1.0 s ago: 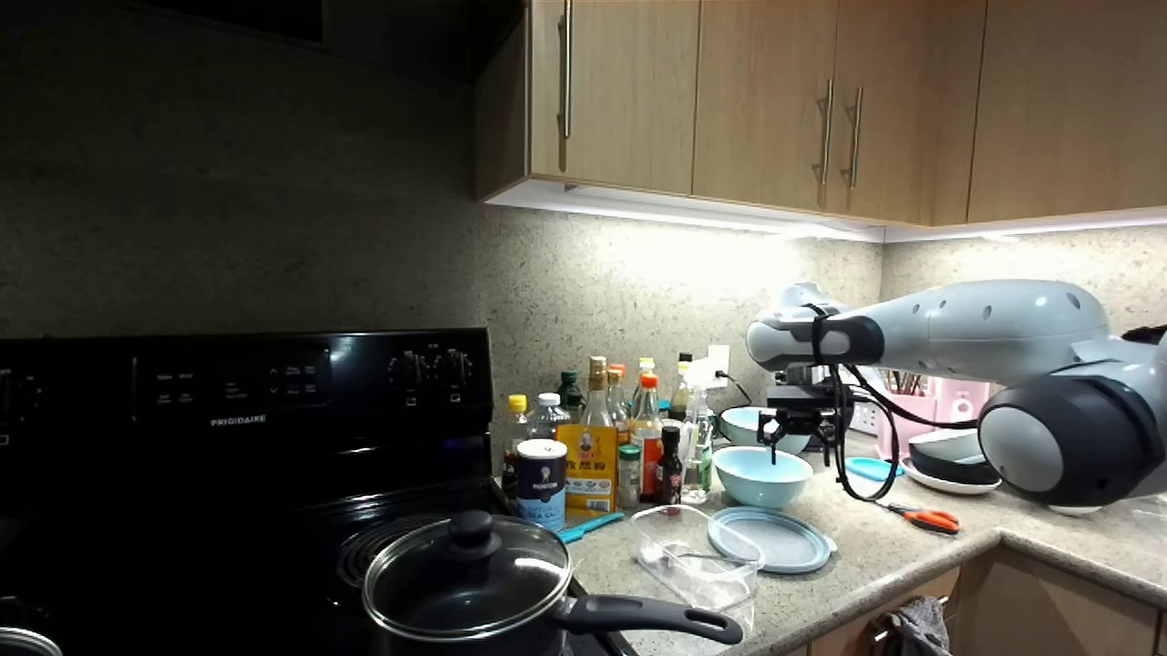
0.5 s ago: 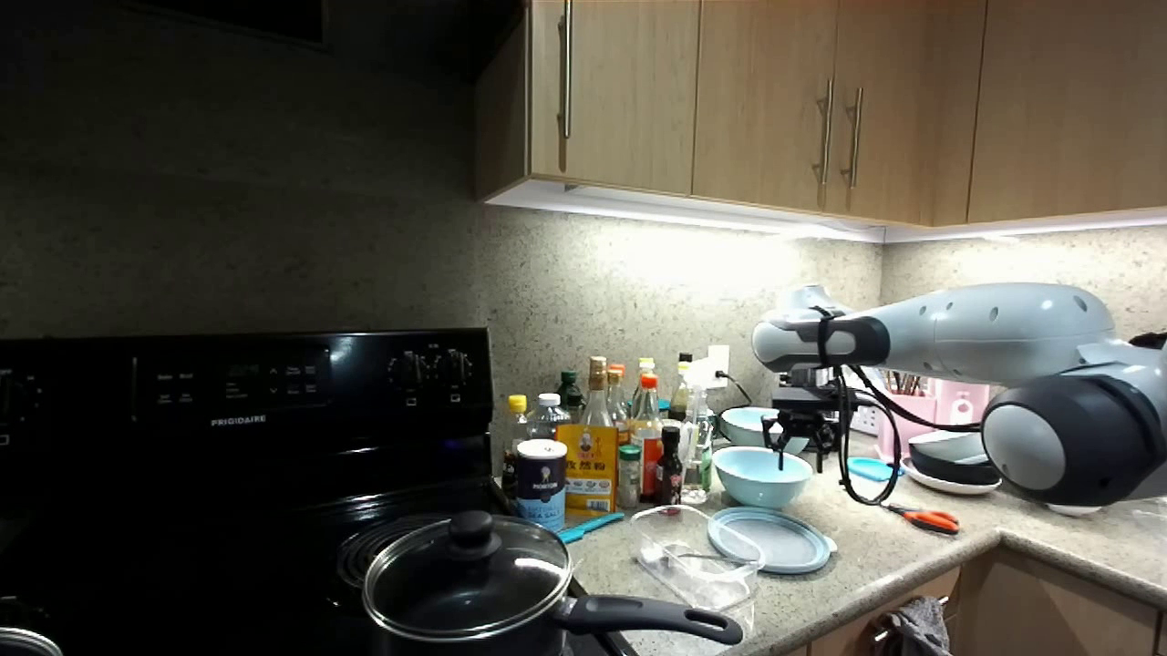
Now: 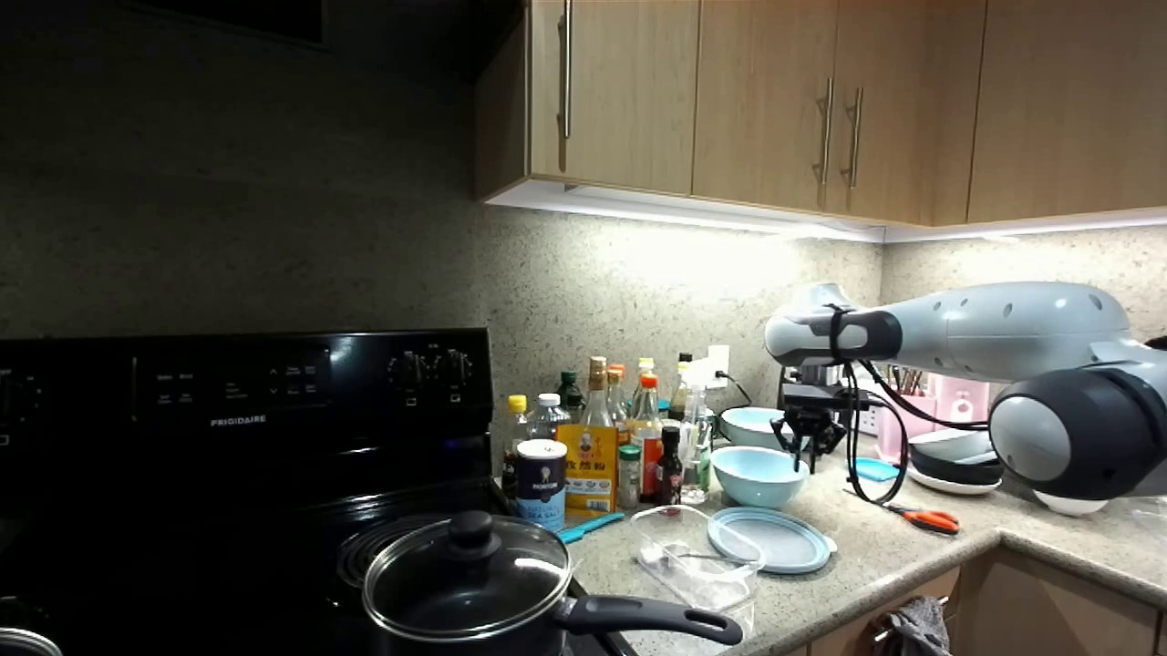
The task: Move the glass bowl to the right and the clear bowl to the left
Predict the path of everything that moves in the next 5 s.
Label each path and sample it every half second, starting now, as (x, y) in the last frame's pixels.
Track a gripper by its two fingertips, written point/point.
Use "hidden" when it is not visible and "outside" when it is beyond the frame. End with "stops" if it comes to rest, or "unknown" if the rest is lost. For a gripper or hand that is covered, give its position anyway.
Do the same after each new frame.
light blue bowl: (760, 476) (760, 476) (760, 476) (762, 476) (778, 477) (798, 478) (810, 481) (829, 486) (833, 487) (835, 488) (842, 496)
gripper: (811, 473)/(797, 472) (812, 473)/(798, 472) (824, 478)/(787, 474) (827, 487)/(791, 483) (826, 485)/(815, 484) (854, 479)/(849, 478) (866, 478)/(862, 478) (885, 480)/(880, 480) (894, 481)/(889, 480) (889, 481)/(885, 481) (905, 490)/(892, 490)

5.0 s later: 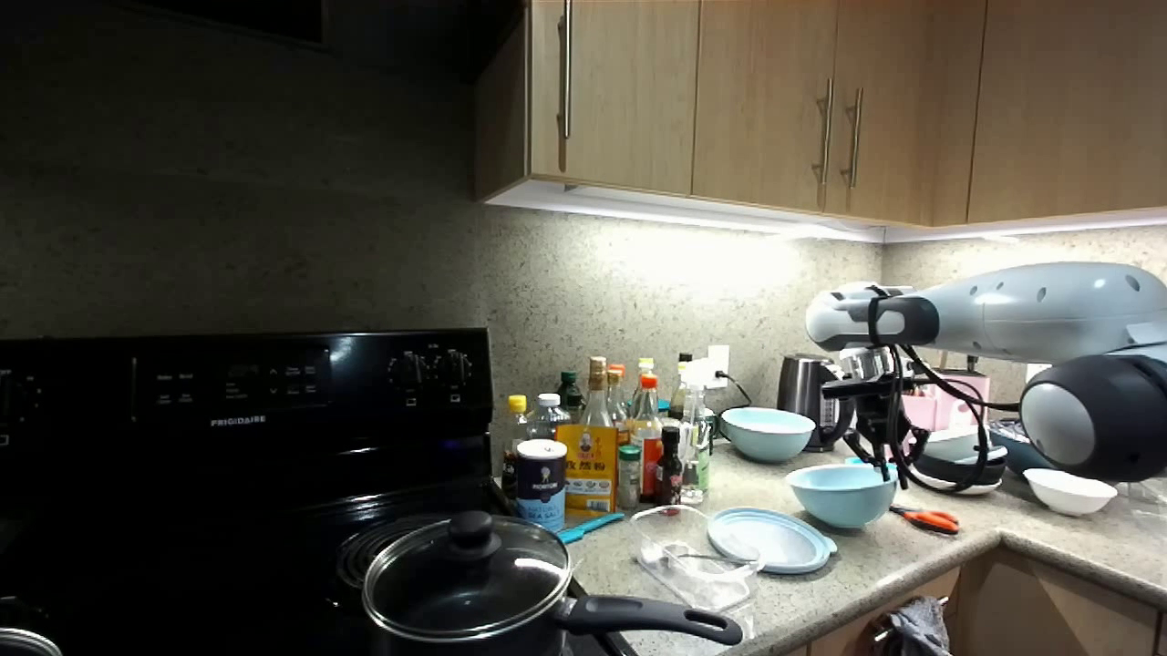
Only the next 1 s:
gripper: (905, 490)/(892, 490) (930, 498)/(888, 500) (942, 439)/(886, 443)

